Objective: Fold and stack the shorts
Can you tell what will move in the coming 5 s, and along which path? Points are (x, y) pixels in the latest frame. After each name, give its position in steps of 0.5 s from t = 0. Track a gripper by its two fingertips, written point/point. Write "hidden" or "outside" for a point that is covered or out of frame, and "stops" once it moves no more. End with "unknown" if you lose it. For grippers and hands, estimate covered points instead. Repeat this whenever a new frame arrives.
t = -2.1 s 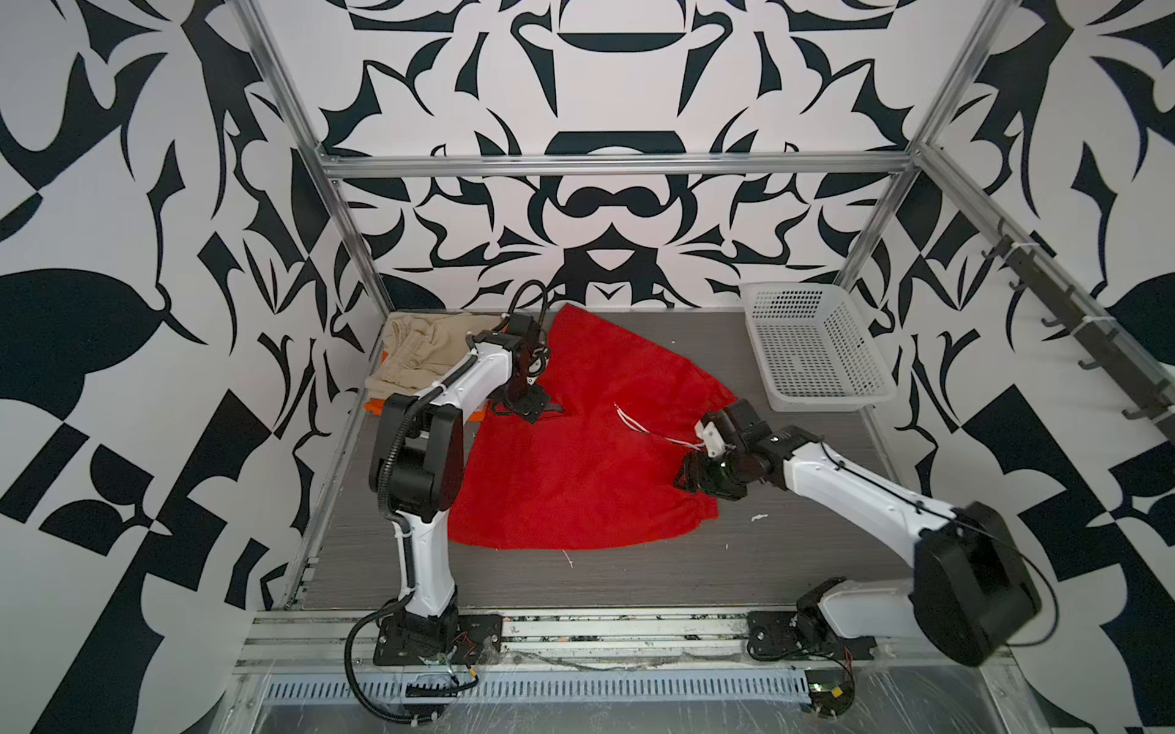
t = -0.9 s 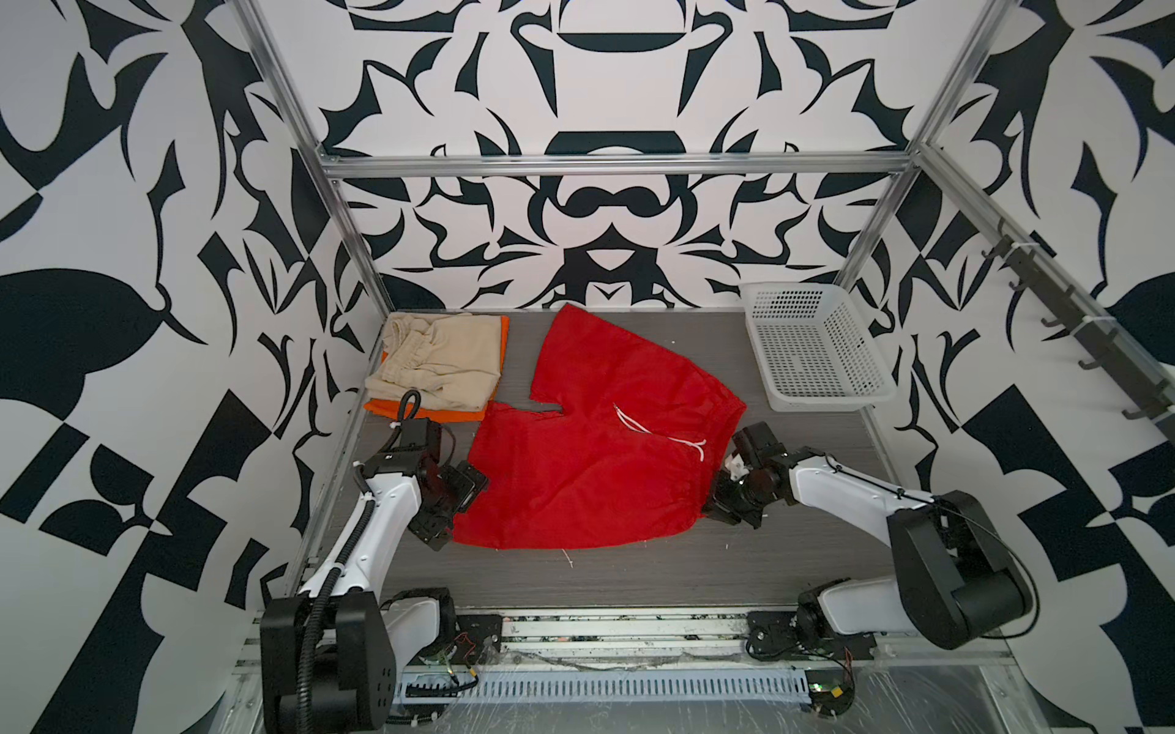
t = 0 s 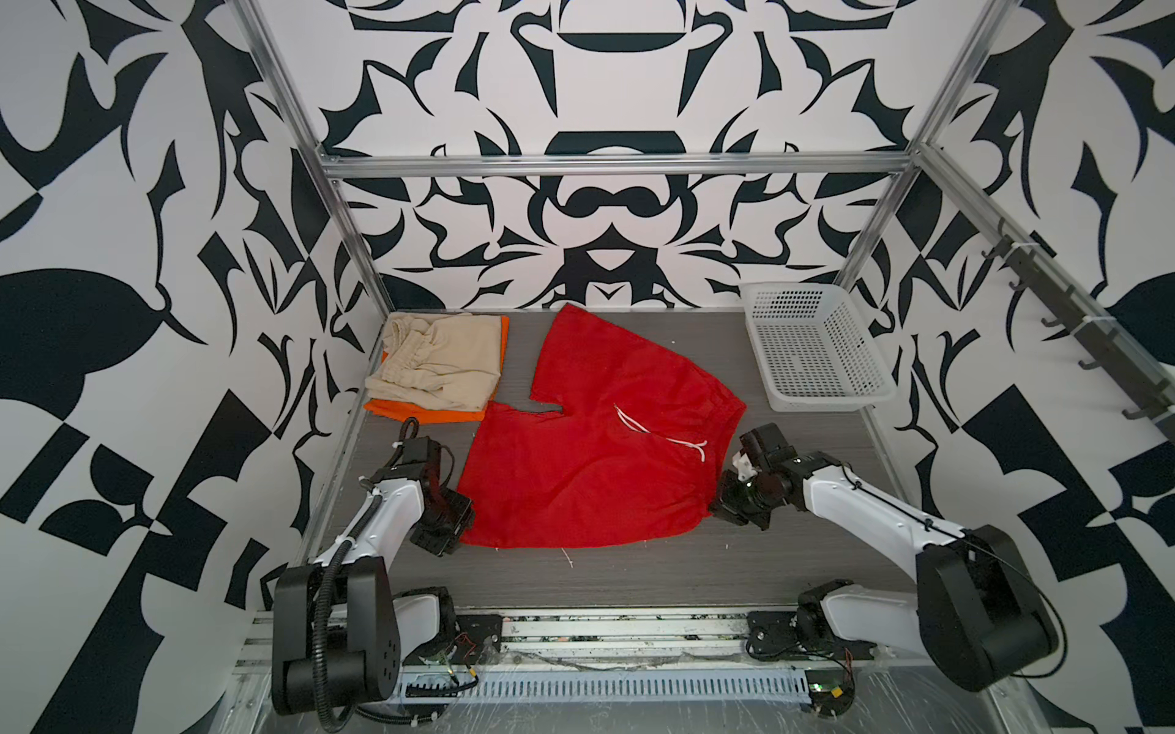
red shorts: (595, 446) (615, 448) (629, 425) (641, 422) (657, 433) (657, 433) (658, 433) (658, 430) (648, 420) (652, 422) (676, 433)
robot's left gripper: (458, 545)/(467, 528) (450, 487)/(451, 486) (493, 328)/(494, 328) (575, 303)/(576, 303) (575, 332)/(608, 333) (727, 462)/(735, 501) (735, 507)/(731, 549) (742, 513)/(744, 523) (744, 486)/(747, 493) (752, 496)/(755, 508) (677, 392)/(698, 409)
robot's right gripper: (711, 513)/(712, 513) (729, 533)/(730, 534) (736, 494)/(737, 495) (756, 496)/(757, 497) (778, 475)/(797, 497) (788, 468)/(808, 493) (785, 468)/(813, 508) (780, 464)/(806, 506) (762, 475)/(774, 523) (752, 466)/(759, 505) (800, 460)/(803, 462)

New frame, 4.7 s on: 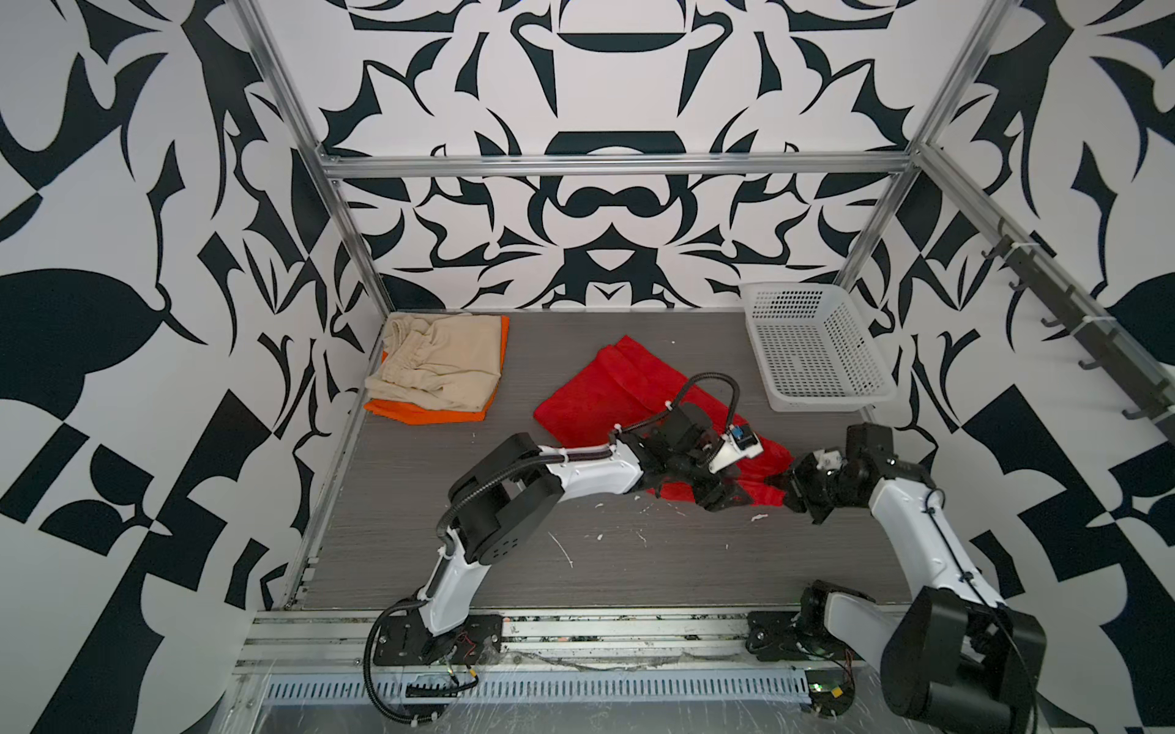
red shorts: (655, 424) (694, 440) (691, 444) (656, 466) (652, 470) (652, 466) (653, 453) (649, 442) (618, 437) (608, 439) (608, 438)
robot's left gripper: (740, 471)/(751, 498) (637, 397)/(657, 405) (644, 422)/(664, 428) (583, 465)/(610, 469) (572, 414)/(583, 437) (578, 422)/(578, 447) (591, 372)/(592, 375) (566, 366)/(590, 380) (520, 374)/(551, 369) (525, 406)/(557, 387) (545, 441)/(575, 420)
robot's right gripper: (765, 483)/(768, 490) (803, 452)/(806, 454) (799, 458)/(802, 460) (780, 451)/(782, 452) (774, 448)/(776, 449) (772, 446)/(775, 447) (773, 447)/(775, 448) (761, 429)/(764, 429) (628, 400)/(634, 399) (592, 417)/(620, 414) (628, 446)/(637, 448)

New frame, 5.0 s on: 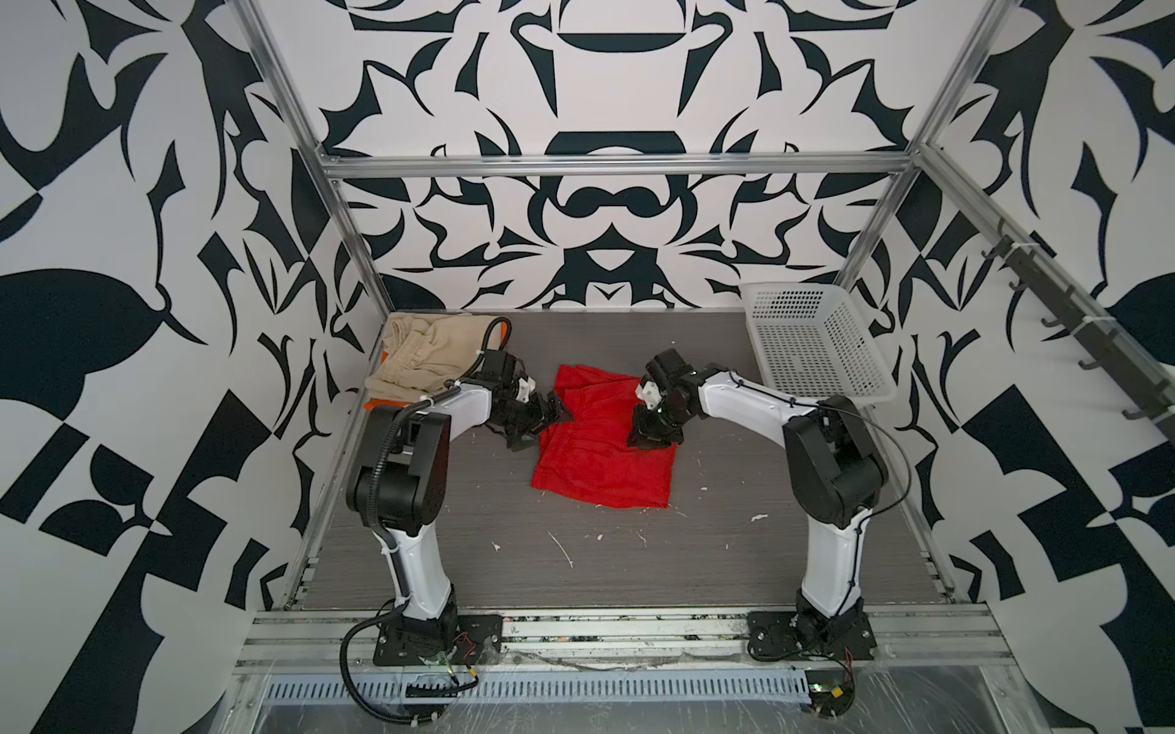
red shorts: (608, 439) (611, 432) (591, 404) (525, 347) (542, 365) (550, 378) (580, 388) (604, 396) (610, 397) (620, 400) (598, 389)
robot's left gripper: (543, 440)/(573, 419) (586, 433)/(600, 425) (564, 377)/(568, 377) (506, 312)/(510, 313) (525, 336)/(528, 335) (513, 369)/(516, 368) (546, 385)/(549, 384) (524, 373)/(552, 358) (552, 415)/(579, 396) (594, 410)/(606, 401) (582, 373)/(585, 372)
robot's right gripper: (628, 443)/(638, 445) (625, 449)/(630, 450) (628, 409)/(647, 413) (641, 418)/(660, 422) (614, 405)/(639, 411) (579, 389)/(601, 396) (559, 406)/(573, 408) (606, 418)/(620, 420) (601, 419)/(615, 421) (601, 421)/(612, 422) (613, 385)/(634, 388)

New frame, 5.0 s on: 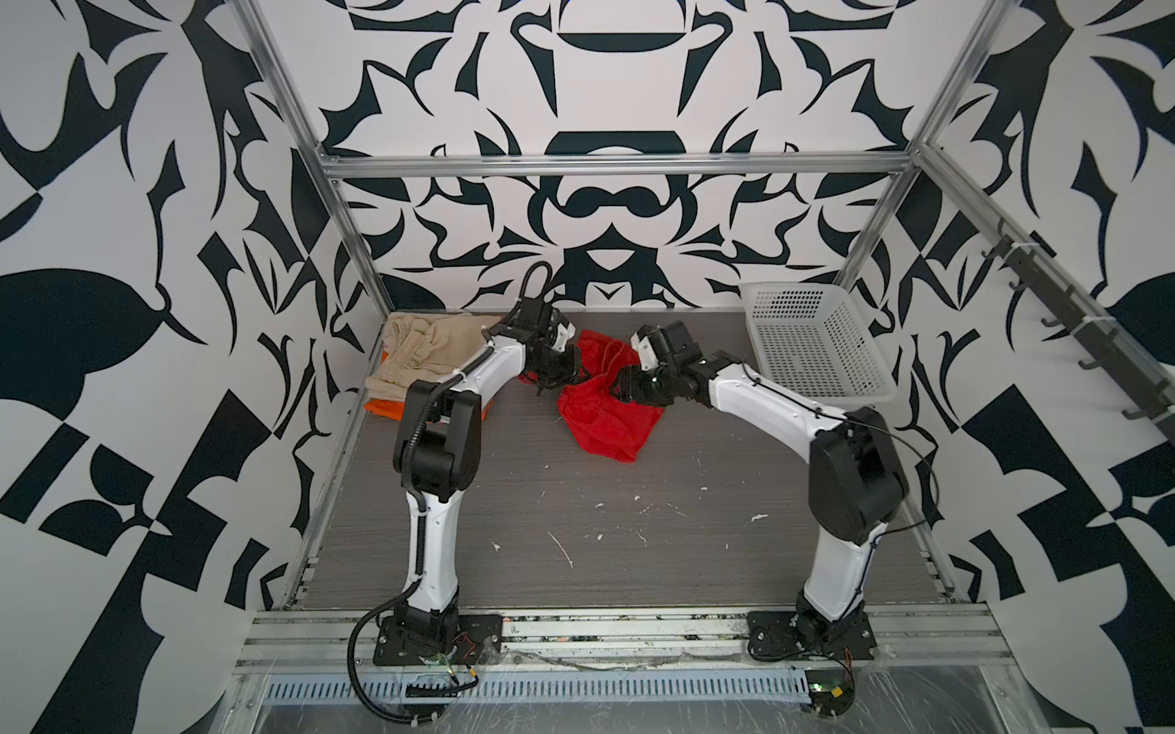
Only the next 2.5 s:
red shorts: (604, 393) (518, 336) (462, 353) stops
robot's left gripper: (585, 379)/(588, 378) (507, 310)/(510, 310) (385, 373)/(424, 354) (361, 352)/(413, 331) (423, 442)/(467, 431) (415, 421)/(459, 408)
robot's right gripper: (610, 390)/(632, 393) (626, 398)/(648, 402) (625, 398)/(653, 402) (717, 368)/(759, 380) (749, 437)/(792, 445) (735, 424)/(777, 423)

